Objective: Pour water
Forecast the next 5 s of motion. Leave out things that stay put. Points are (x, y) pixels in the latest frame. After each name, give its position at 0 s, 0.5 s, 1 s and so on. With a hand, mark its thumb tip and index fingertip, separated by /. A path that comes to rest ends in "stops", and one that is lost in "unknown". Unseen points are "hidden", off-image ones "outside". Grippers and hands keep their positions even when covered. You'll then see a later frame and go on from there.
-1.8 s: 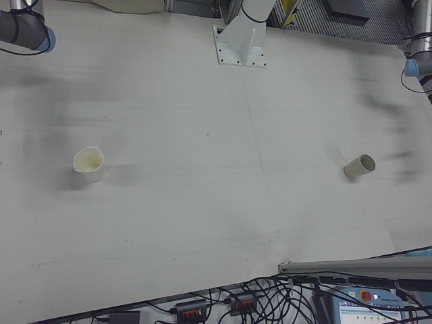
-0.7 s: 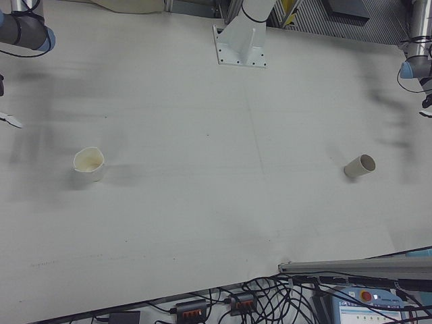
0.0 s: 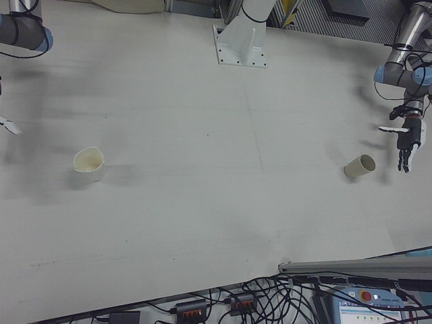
beige paper cup: (360, 166) (360, 166) (360, 166) (360, 166) (359, 166) (360, 165) (362, 162) (364, 160) (367, 155) (371, 150) (372, 150)
left robot hand: (20, 133)/(0, 177) (21, 133)/(0, 177) (21, 132)/(0, 177) (19, 132)/(0, 176) (10, 129)/(0, 174) (5, 127)/(0, 173) (8, 129)/(0, 174) (11, 131)/(0, 176) (25, 136)/(7, 182) (47, 141)/(23, 191) (63, 141)/(38, 193)
right robot hand: (379, 128)/(409, 169) (369, 132)/(395, 176) (360, 136)/(382, 183) (351, 141)/(373, 187) (345, 147)/(368, 191) (344, 150)/(364, 189) (347, 152)/(363, 180) (349, 154)/(361, 171) (353, 152)/(363, 162) (355, 148)/(367, 158) (356, 148)/(368, 157)

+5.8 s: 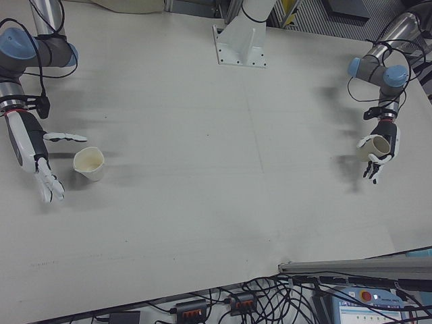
white paper cup: (90, 164) (99, 166) (107, 167) (114, 157) (155, 136) (197, 115) (230, 101) (244, 104) (259, 107) (220, 111) (117, 117)
beige paper cup: (374, 148) (375, 147) (377, 146) (374, 144) (350, 139) (325, 133) (306, 129) (296, 127) (287, 125) (296, 128) (327, 138)
left robot hand: (87, 140)/(61, 196) (101, 148)/(91, 194) (114, 154)/(117, 192) (122, 143)/(133, 183) (172, 118)/(192, 151) (222, 93)/(251, 118) (260, 77)/(295, 98) (270, 83)/(302, 103) (281, 89)/(309, 109) (240, 99)/(261, 120) (136, 114)/(147, 137)
right robot hand: (358, 146)/(369, 156) (359, 145)/(371, 155) (361, 144)/(373, 153) (358, 142)/(370, 151) (335, 136)/(344, 145) (311, 130)/(317, 140) (292, 125)/(296, 134) (284, 122)/(288, 130) (276, 118)/(279, 125) (285, 122)/(289, 129) (314, 133)/(320, 142)

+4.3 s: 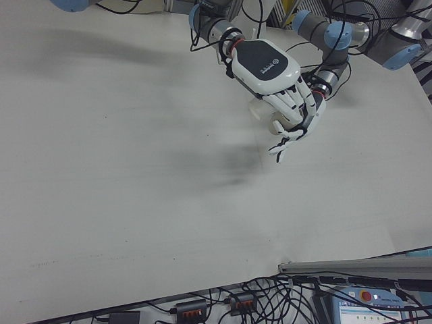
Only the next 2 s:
white paper cup: (267, 109) (164, 114) (61, 119) hidden hidden
beige paper cup: (282, 124) (313, 133) (343, 143) (362, 153) (373, 159)
left robot hand: (287, 92)/(313, 112) (184, 107)/(199, 129) (80, 122)/(85, 147) outside outside
right robot hand: (271, 117)/(275, 123) (300, 128)/(306, 136) (329, 139)/(337, 148) (348, 149)/(358, 159) (358, 157)/(369, 166)

